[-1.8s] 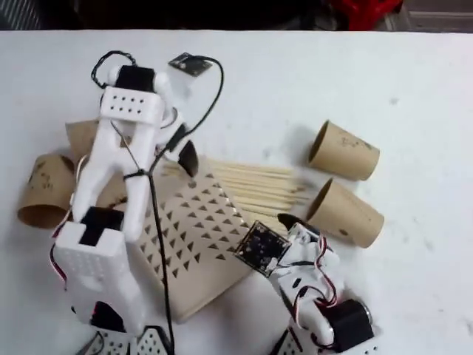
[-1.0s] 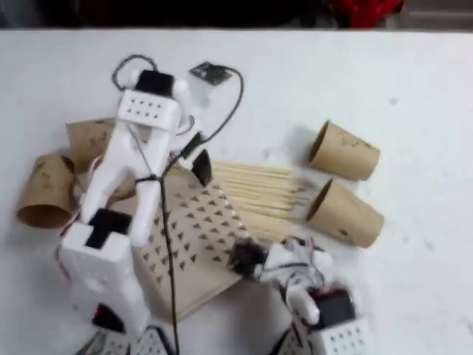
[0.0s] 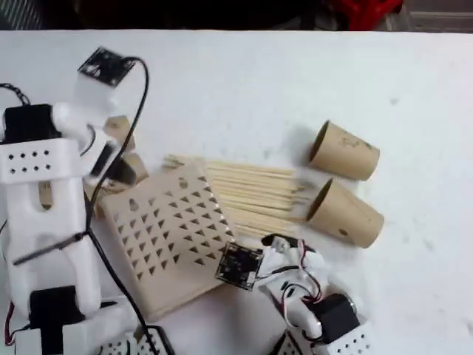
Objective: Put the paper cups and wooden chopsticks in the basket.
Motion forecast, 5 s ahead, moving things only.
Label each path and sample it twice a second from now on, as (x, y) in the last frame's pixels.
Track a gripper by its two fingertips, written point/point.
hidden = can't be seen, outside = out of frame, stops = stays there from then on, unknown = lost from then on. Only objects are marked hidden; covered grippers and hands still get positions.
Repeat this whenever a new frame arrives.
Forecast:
beige plastic basket: (179, 234) (179, 234) (179, 234) (214, 213) (238, 198) (244, 195) (250, 191) (251, 191) (252, 191) (255, 181) (255, 180)
brown paper cup: (344, 152) (344, 152) (344, 152) (344, 151) (345, 149) (345, 147) (346, 145) (346, 145) (346, 145) (347, 141) (347, 141)
brown paper cup: (346, 213) (346, 213) (346, 213) (350, 207) (353, 203) (355, 201) (357, 198) stops
left gripper: (135, 182)/(105, 180) (101, 226)/(77, 228) (109, 269)/(86, 274) (152, 218)/(128, 216) (179, 185)/(155, 179) (183, 176)/(157, 173) (186, 168)/(160, 167) (184, 167)/(157, 167) stops
right gripper: (262, 240)/(257, 262) (273, 235)/(265, 259) (282, 235)/(274, 256) (284, 229)/(276, 253) (286, 212)/(284, 235) (289, 181)/(303, 193) (292, 150)/(321, 150) (295, 143)/(325, 148) (300, 145)/(325, 154) (307, 138)/(323, 149) (307, 136)/(323, 148)

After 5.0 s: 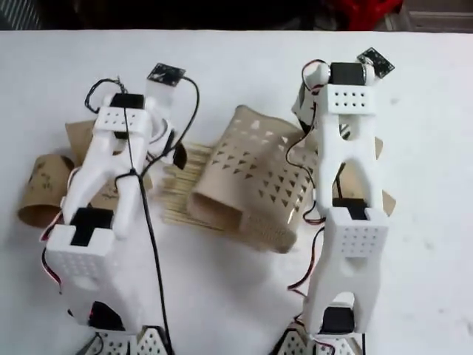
beige plastic basket: (255, 180) (258, 173) (259, 172) (255, 174) (248, 179) (237, 187) (233, 190) (233, 190) (231, 197) (229, 195) (230, 192)
left gripper: (182, 169)/(156, 169) (182, 169)/(156, 169) (182, 171)/(156, 170) (182, 172)/(156, 170) (182, 172)/(156, 170) (182, 172)/(156, 170) (182, 172)/(156, 170) (182, 172)/(156, 170) (168, 160)/(142, 161) (135, 222)/(109, 221) (161, 241)/(139, 233)
right gripper: (307, 136)/(323, 148) (317, 135)/(332, 147) (319, 125)/(337, 138) (313, 133)/(330, 146) (301, 131)/(321, 140) (283, 125)/(309, 126) (266, 134)/(290, 125) (256, 148)/(273, 132) (256, 154)/(267, 138) (253, 149)/(264, 137) (253, 145)/(263, 134)

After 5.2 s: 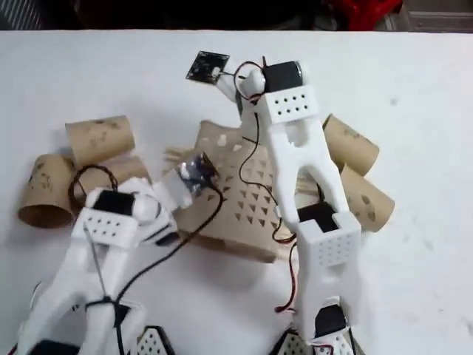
beige plastic basket: (231, 191) (237, 177) (236, 163) (231, 153) (231, 151) (233, 152) (234, 155) (234, 154) (233, 154) (226, 155) (211, 157)
brown paper cup: (47, 191) (46, 191) (35, 191) (21, 192) stops
brown paper cup: (100, 140) (100, 140) (97, 132) (92, 121) stops
brown paper cup: (115, 186) (109, 182) (101, 175) (96, 168) stops
left gripper: (177, 243)/(158, 231) (176, 211)/(160, 203) (166, 177)/(150, 173) (150, 155)/(134, 155) (148, 156)/(133, 156) (158, 162)/(141, 160) (182, 176)/(163, 170) (184, 181)/(164, 173) (184, 181)/(167, 174) (179, 188)/(169, 183) (166, 208)/(158, 201)
right gripper: (253, 144)/(263, 132) (269, 145)/(279, 133) (282, 144)/(292, 133) (285, 138)/(295, 128) (285, 130)/(295, 120) (287, 124)/(301, 115) (288, 113)/(310, 104) (285, 135)/(311, 123) (289, 159)/(315, 147) (300, 186)/(327, 175) (313, 185)/(339, 178)

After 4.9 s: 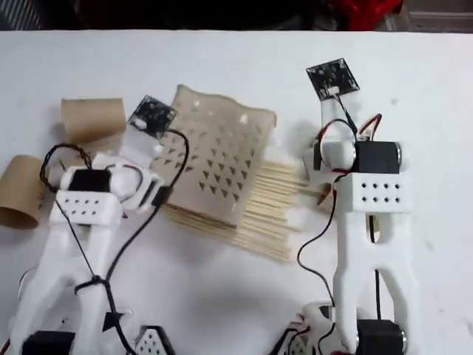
beige plastic basket: (213, 154) (204, 172) (204, 172) (204, 172) (204, 171) (203, 162) (212, 128) (239, 110) (249, 90) (236, 66) (309, 80)
wooden chopsticks: (235, 200) (234, 200) (234, 200) (234, 200) (234, 200) (237, 193) (250, 169) stops
left gripper: (167, 203)/(159, 197) (160, 227)/(153, 220) (160, 228)/(153, 221) (160, 229)/(153, 222) (160, 229)/(153, 222) (161, 233)/(150, 225) (163, 252)/(137, 239) (163, 252)/(137, 239) (163, 252)/(137, 239) (163, 252)/(137, 239) (186, 194)/(161, 183)
right gripper: (312, 186)/(338, 179) (316, 177)/(342, 172) (272, 151)/(300, 143) (238, 135)/(266, 126) (244, 158)/(265, 151) (252, 157)/(265, 153) (268, 143)/(278, 141) (293, 105)/(303, 105) (301, 75)/(312, 75) (284, 57)/(295, 57) (358, 77)/(369, 78)

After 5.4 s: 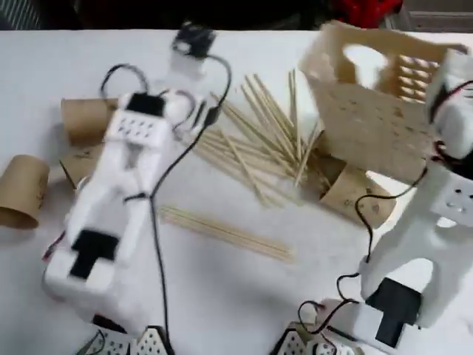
beige plastic basket: (384, 100) (415, 128) (421, 136) (411, 131) (398, 125) (384, 119) (353, 114) (251, 111) (251, 112) (244, 115) (223, 123)
wooden chopsticks: (250, 169) (250, 169) (250, 169) (249, 170) (247, 176) (244, 182) (242, 186) stops
brown paper cup: (96, 168) (96, 168) (96, 168) (96, 170) (95, 181) (94, 192) (93, 201) stops
left gripper: (208, 136)/(184, 127) (226, 131)/(205, 119) (230, 138)/(211, 124) (221, 151)/(204, 137) (201, 158)/(187, 144) (180, 164)/(170, 151) (157, 160)/(146, 149) (120, 115)/(96, 111) (185, 96)/(154, 98) (197, 109)/(167, 109) (179, 114)/(164, 113)
right gripper: (436, 100)/(446, 103) (462, 129)/(465, 132) (468, 137)/(472, 140) (458, 130)/(468, 134) (445, 123)/(455, 127) (431, 116)/(441, 120) (401, 109)/(412, 111) (309, 98)/(319, 98) (302, 96)/(312, 96) (291, 98)/(302, 96) (283, 108)/(306, 107)

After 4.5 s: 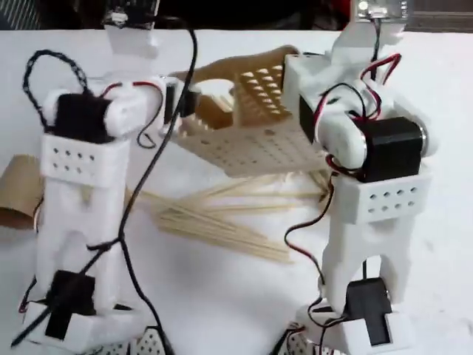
beige plastic basket: (244, 115) (223, 123) (203, 124) (194, 122) stops
brown paper cup: (21, 192) (21, 192) (21, 192) (21, 192) hidden (21, 192) (22, 190) (26, 184) (29, 179) (31, 175) (31, 173)
left gripper: (197, 109)/(167, 109) (179, 114)/(164, 113) (163, 107)/(154, 106) (163, 90)/(141, 89) (95, 94)/(70, 98) (12, 166)/(0, 176) outside outside (33, 194)/(16, 207) (43, 193)/(28, 204) (50, 189)/(36, 200)
right gripper: (291, 98)/(302, 96) (283, 108)/(306, 107) (287, 122)/(317, 121) (316, 143)/(346, 140) (323, 200)/(348, 192) (308, 250)/(327, 241) (304, 252)/(322, 243) (302, 254)/(319, 245) stops

